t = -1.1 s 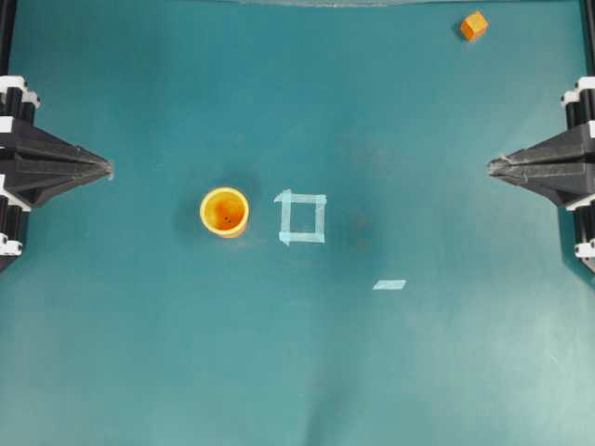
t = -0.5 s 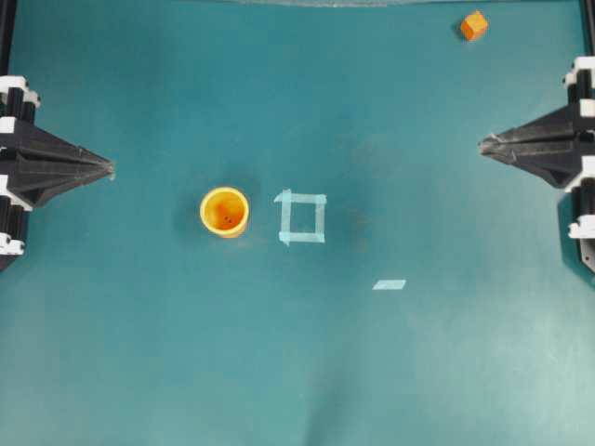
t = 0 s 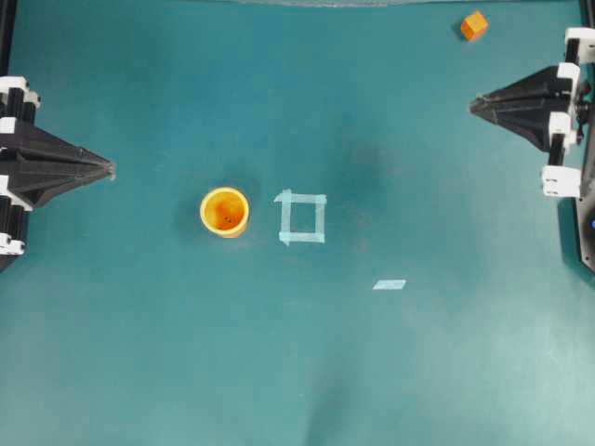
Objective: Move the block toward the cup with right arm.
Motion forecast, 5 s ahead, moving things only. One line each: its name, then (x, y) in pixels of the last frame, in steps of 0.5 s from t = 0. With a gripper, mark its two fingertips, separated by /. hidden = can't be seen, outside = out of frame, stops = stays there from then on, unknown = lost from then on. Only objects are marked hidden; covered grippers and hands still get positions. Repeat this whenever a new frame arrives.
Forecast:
robot's right gripper: (475, 120)/(479, 98) (463, 112)/(483, 59) (456, 82)/(485, 33) (440, 47)/(474, 6) (447, 34)/(485, 2) (459, 33)/(499, 6) (460, 34)/(499, 8) (458, 31)/(497, 5) (459, 35)/(497, 9) (465, 34)/(494, 14) (477, 14)/outside

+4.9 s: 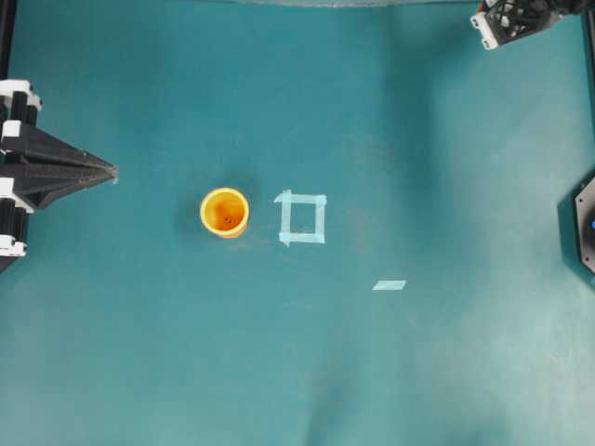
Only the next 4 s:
orange block: (489, 11) (429, 30) (369, 48) (307, 77) (241, 121) (212, 148) (207, 165) (205, 171) (205, 171)
robot's right gripper: (477, 19)/outside (450, 30)/(478, 1) (376, 56)/(399, 21) (284, 98)/(300, 57) (224, 146)/(234, 99) (198, 193)/(204, 143) (200, 197)/(205, 147) stops

